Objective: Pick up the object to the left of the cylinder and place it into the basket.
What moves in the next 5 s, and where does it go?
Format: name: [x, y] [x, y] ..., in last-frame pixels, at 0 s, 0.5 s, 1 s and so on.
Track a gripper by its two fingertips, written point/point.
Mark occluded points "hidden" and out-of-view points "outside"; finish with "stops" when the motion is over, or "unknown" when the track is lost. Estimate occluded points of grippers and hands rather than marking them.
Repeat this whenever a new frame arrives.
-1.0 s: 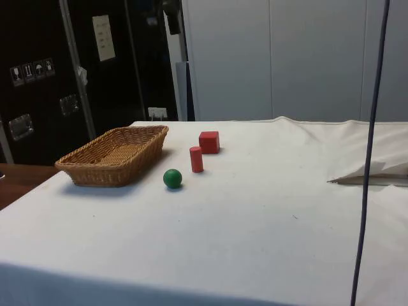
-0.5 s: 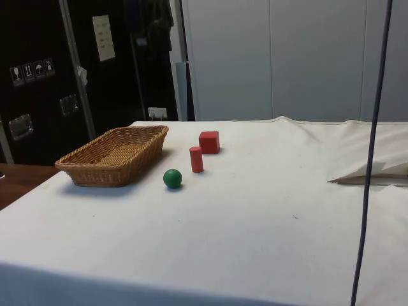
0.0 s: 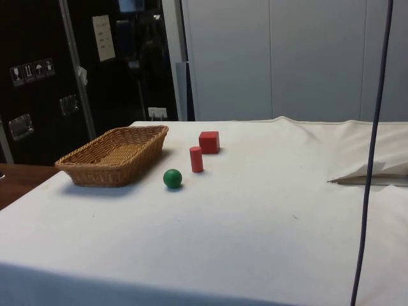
black robot gripper: [139, 87]/[159, 73] [140, 107]/[159, 91] [140, 122]/[159, 106] [144, 136]/[163, 119] [148, 150]/[166, 133] [151, 165]/[168, 146] [157, 175]/[173, 157] [161, 184]/[177, 164] [161, 191]/[176, 171] [164, 191]/[174, 177] [161, 185]/[170, 173]

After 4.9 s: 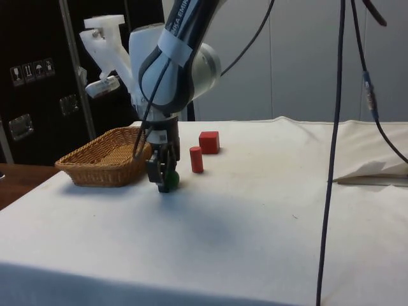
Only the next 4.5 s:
green ball: [170, 179] [159, 156] [140, 141] [124, 131] [115, 125] [117, 135] [117, 143] [116, 154] stops
black robot gripper: [164, 190]/[173, 177] [151, 167]/[161, 155] [132, 151]/[143, 140] [116, 141]/[127, 130] [106, 135]/[118, 125] [108, 144]/[120, 134] [108, 152]/[120, 142] [103, 152]/[122, 137] [102, 142]/[122, 127] [104, 129]/[124, 115]

